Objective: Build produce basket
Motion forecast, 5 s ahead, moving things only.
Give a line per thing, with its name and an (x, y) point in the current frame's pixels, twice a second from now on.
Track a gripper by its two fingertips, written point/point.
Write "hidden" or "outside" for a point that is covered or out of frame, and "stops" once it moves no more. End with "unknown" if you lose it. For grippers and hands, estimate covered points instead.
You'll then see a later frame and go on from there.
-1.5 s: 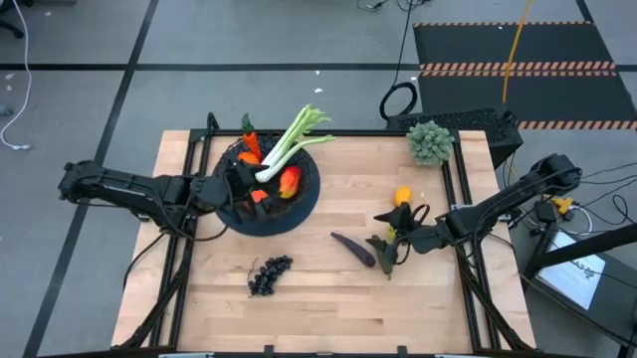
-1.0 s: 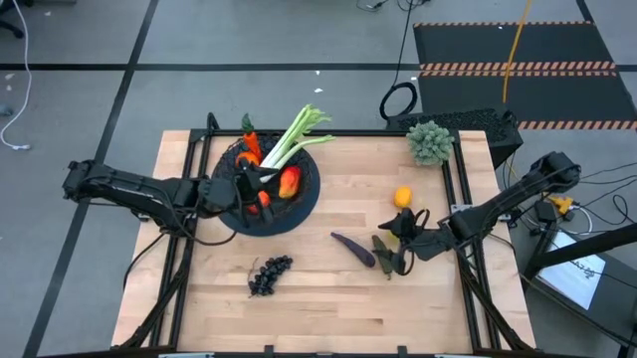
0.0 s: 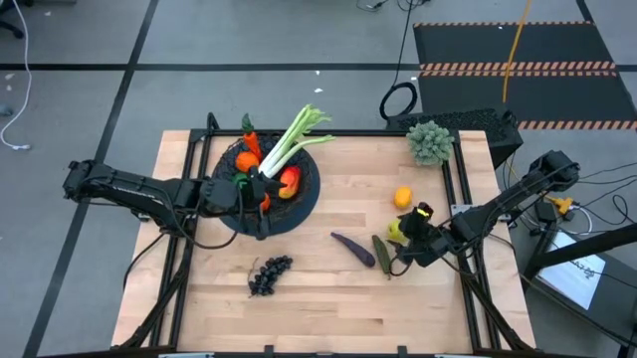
green apple: (397, 232) (393, 231) (390, 231) (386, 231) (381, 232) (375, 233) (375, 228) (377, 222) stops
robot's right gripper: (388, 240)/(398, 218) (392, 237)/(404, 216) (392, 235)/(402, 218) (379, 238)/(388, 220) (368, 236)/(373, 215) (370, 245)/(373, 220) (369, 242)/(373, 217) (367, 229)/(371, 210) (375, 220)/(376, 206) (374, 221)/(379, 200) (372, 227)/(377, 204)

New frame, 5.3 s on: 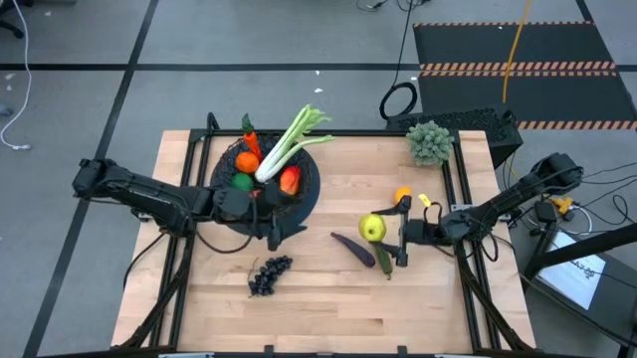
green apple: (372, 228) (358, 242) (356, 243) (356, 243) (356, 243) (356, 243) (356, 242) (356, 244) (356, 245) (353, 243) (336, 236)
robot's left gripper: (303, 200)/(307, 226) (327, 215)/(326, 240) (331, 213)/(329, 242) (330, 223)/(328, 251) (332, 223)/(329, 252) (334, 220)/(333, 249) (352, 225)/(351, 254) (358, 236)/(355, 259) (358, 239)/(354, 262) (357, 239)/(352, 261) (337, 228)/(333, 250)
robot's right gripper: (369, 240)/(371, 213) (355, 255)/(357, 228) (353, 255)/(355, 230) (353, 255)/(355, 230) (353, 254)/(355, 230) (353, 254)/(355, 230) (353, 254)/(356, 230) (353, 256)/(356, 232) (353, 257)/(356, 232) (353, 257)/(356, 229) (357, 252)/(365, 224)

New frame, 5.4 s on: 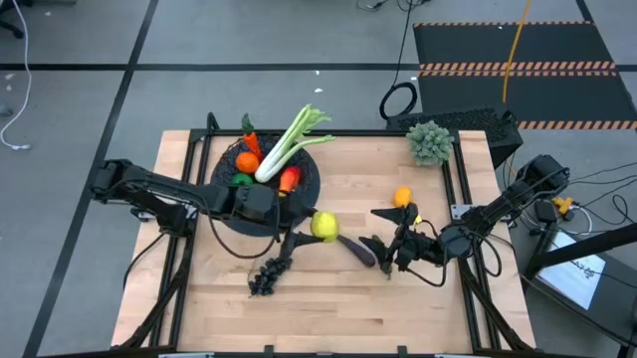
green apple: (324, 226) (299, 199) (278, 177) (274, 177) (271, 193) stops
robot's left gripper: (326, 217)/(324, 239) (287, 176)/(291, 198) (272, 166)/(278, 187) (268, 162)/(280, 178) (261, 158)/(276, 174) (264, 159)/(278, 174) (276, 169)/(284, 184) (280, 186)/(287, 201) (289, 198)/(295, 214) (292, 194)/(298, 210) (294, 192)/(300, 209)
robot's right gripper: (359, 237)/(371, 212) (358, 238)/(370, 210) (357, 223)/(371, 196) (356, 222)/(369, 196) (355, 225)/(369, 199) (355, 216)/(369, 192) (355, 206)/(371, 189) (360, 216)/(376, 206) (392, 211)/(414, 205) (397, 203)/(419, 200) (395, 198)/(415, 196)

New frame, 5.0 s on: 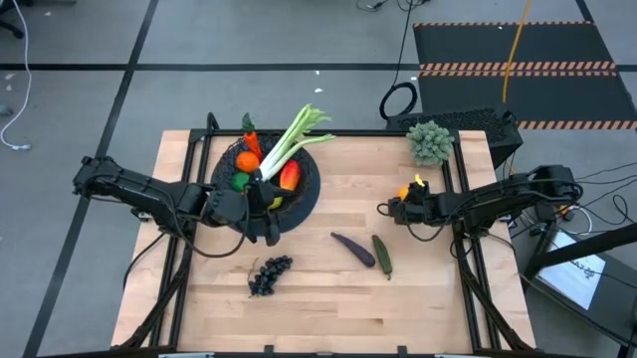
yellow lemon: (405, 196) (405, 195) (389, 201) (379, 209) (372, 212) (371, 212) (370, 212) (371, 207) (372, 203) (371, 206) (370, 209)
robot's left gripper: (294, 192)/(300, 209) (294, 193)/(300, 210) (294, 193)/(300, 210) (294, 193)/(300, 210) (295, 193)/(300, 210) (294, 202)/(299, 220) (292, 215)/(296, 233) (296, 207)/(299, 226) (297, 201)/(301, 219) stops
robot's right gripper: (395, 198)/(415, 196) (397, 198)/(411, 196) (381, 207)/(393, 200) (373, 219)/(381, 207) (367, 223)/(372, 207) (365, 221)/(369, 203) stops

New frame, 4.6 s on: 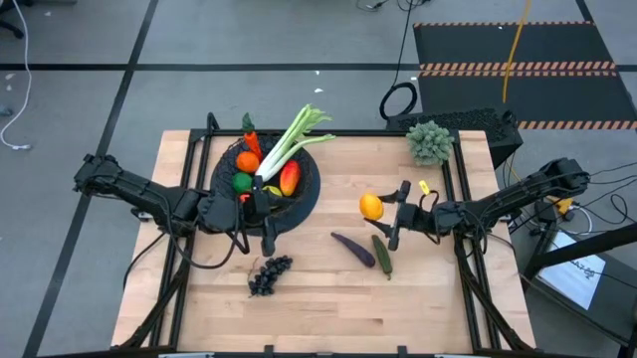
yellow lemon: (371, 207) (370, 210) (371, 205) (371, 207) (370, 215) (369, 217) (369, 216) (369, 216) (358, 218) (302, 202) (269, 197)
robot's left gripper: (297, 201)/(301, 219) (298, 200)/(302, 219) (298, 200)/(302, 219) (306, 203)/(310, 223) (333, 198)/(341, 228) (354, 200)/(361, 228) (372, 203)/(377, 227) (372, 207)/(377, 227) (363, 207)/(367, 228) (308, 188)/(314, 208) (270, 185)/(273, 204)

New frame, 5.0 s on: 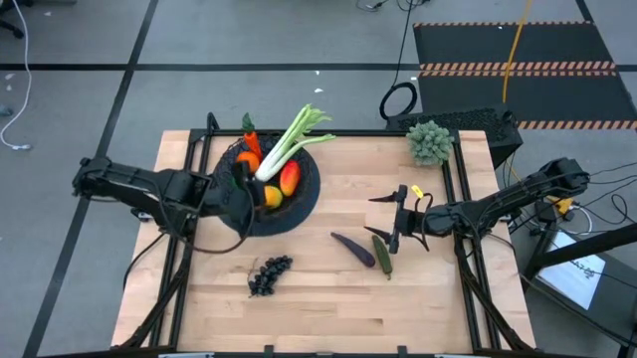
yellow lemon: (269, 197) (281, 192) (292, 191) stops
purple eggplant: (355, 250) (355, 250) (355, 250) (355, 250) (355, 250) (355, 249) (356, 245) (356, 241) (358, 236) (359, 231) (367, 223)
robot's left gripper: (270, 185)/(273, 204) (274, 165)/(283, 181) (277, 161)/(291, 182) (286, 168)/(297, 188) (292, 172)/(301, 191) (292, 175)/(301, 194) (293, 176)/(301, 196) (298, 181)/(305, 202) stops
robot's right gripper: (364, 225)/(369, 200) (364, 225)/(369, 200) (364, 225)/(369, 201) (370, 245)/(373, 225) (355, 260)/(360, 241) (353, 260)/(360, 243) (356, 257)/(359, 248) (356, 252)/(358, 242) (365, 239)/(366, 228) (364, 236)/(365, 225) (368, 231)/(369, 220)

